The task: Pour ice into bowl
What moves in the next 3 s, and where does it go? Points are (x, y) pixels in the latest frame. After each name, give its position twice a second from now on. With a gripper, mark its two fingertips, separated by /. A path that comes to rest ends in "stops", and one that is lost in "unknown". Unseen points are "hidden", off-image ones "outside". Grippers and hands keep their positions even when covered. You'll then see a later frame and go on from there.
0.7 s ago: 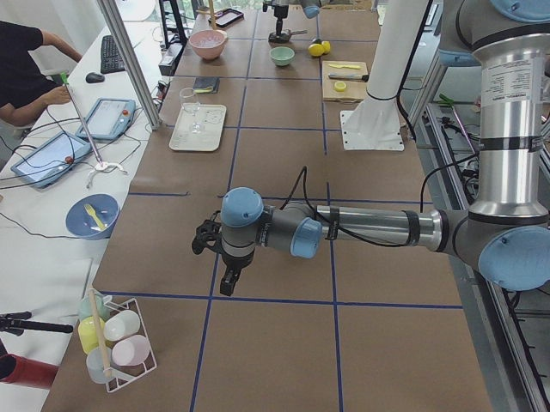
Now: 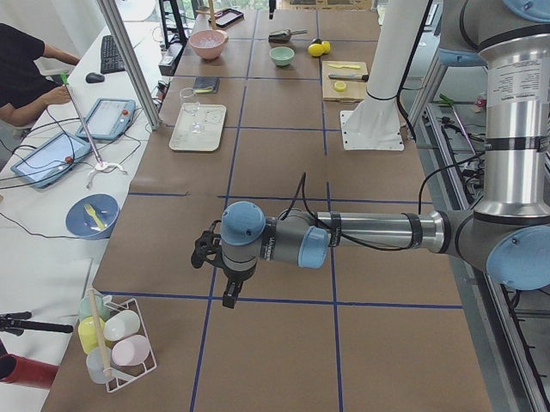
robot's left gripper: (232, 301)/(244, 271) (239, 305)/(246, 273) (258, 311)/(263, 279) (260, 307)/(267, 275) (254, 302)/(262, 271) (243, 303)/(253, 273) (241, 305)/(250, 275)
robot's right gripper: (272, 20)/(272, 14) (269, 6)/outside (271, 8)/(271, 1) (272, 11)/(271, 5) (272, 16)/(271, 9) stops

